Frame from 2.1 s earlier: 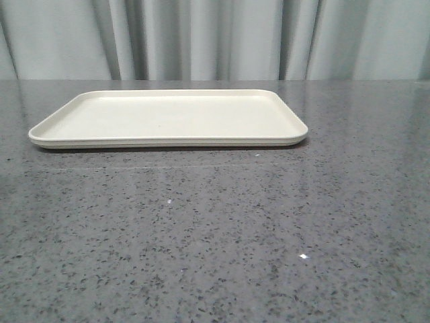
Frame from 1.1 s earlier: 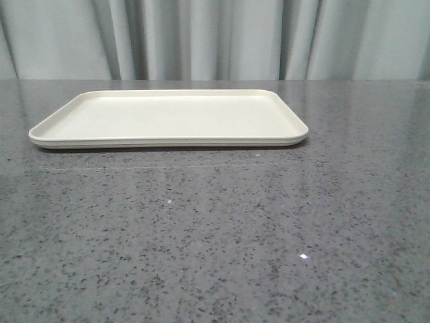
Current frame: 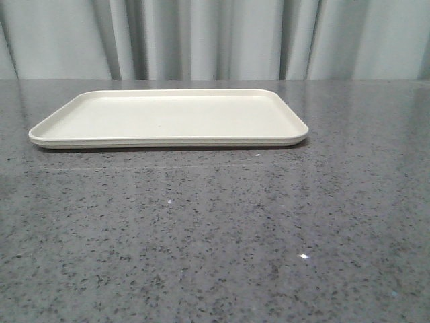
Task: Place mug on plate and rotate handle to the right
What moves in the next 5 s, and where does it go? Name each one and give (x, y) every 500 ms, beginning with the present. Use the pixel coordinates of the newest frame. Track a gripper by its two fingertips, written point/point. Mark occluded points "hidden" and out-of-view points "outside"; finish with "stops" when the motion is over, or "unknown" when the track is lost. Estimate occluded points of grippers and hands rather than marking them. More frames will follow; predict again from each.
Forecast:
white smiley mug with black handle: hidden hidden hidden hidden hidden hidden hidden hidden (43, 55) (132, 52) (166, 83)
left gripper: outside outside outside outside outside outside outside outside outside (83, 28)/(93, 25) (128, 64)/(137, 61)

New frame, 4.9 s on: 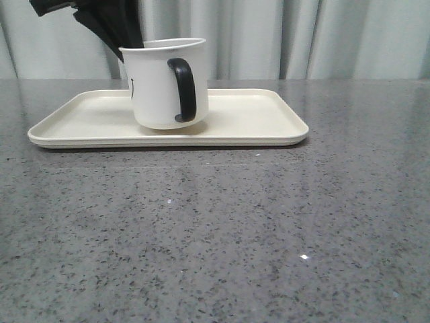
left gripper: (128, 64)/(138, 61) (125, 65)/(135, 62) (126, 69)/(136, 66) (119, 70)/(148, 66) (109, 58)/(158, 51) (99, 5)/(148, 0) outside outside outside outside outside

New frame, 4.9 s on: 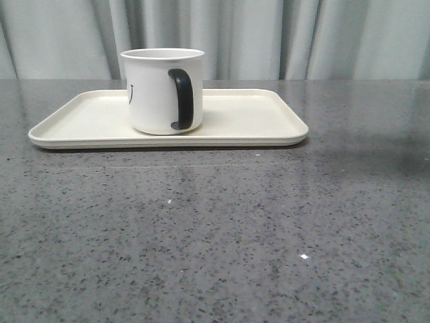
white smiley mug with black handle: (165, 90) (165, 90) (165, 90) (165, 90) (165, 88) (167, 74) (179, 49) (171, 59) (182, 68) (184, 73) (186, 78)
right gripper: outside (208, 0)/(258, 9) (165, 26)/(217, 31) (171, 64)/(217, 68) (182, 72)/(208, 76) (189, 55)/(200, 56) (188, 24)/(199, 25) (173, 35)/(183, 35) (177, 46)/(186, 45) (178, 52)/(187, 50) (178, 57)/(187, 55)

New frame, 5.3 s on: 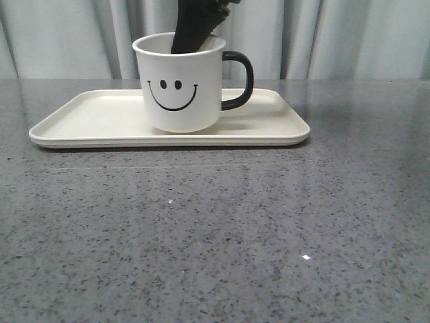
white smiley mug with black handle: (187, 81) (185, 88) (181, 90) (178, 93) stops
right gripper: (179, 61)/(187, 58) (178, 70)/(187, 66) (175, 71)/(186, 68) (175, 73)/(187, 68) outside outside outside outside outside outside outside

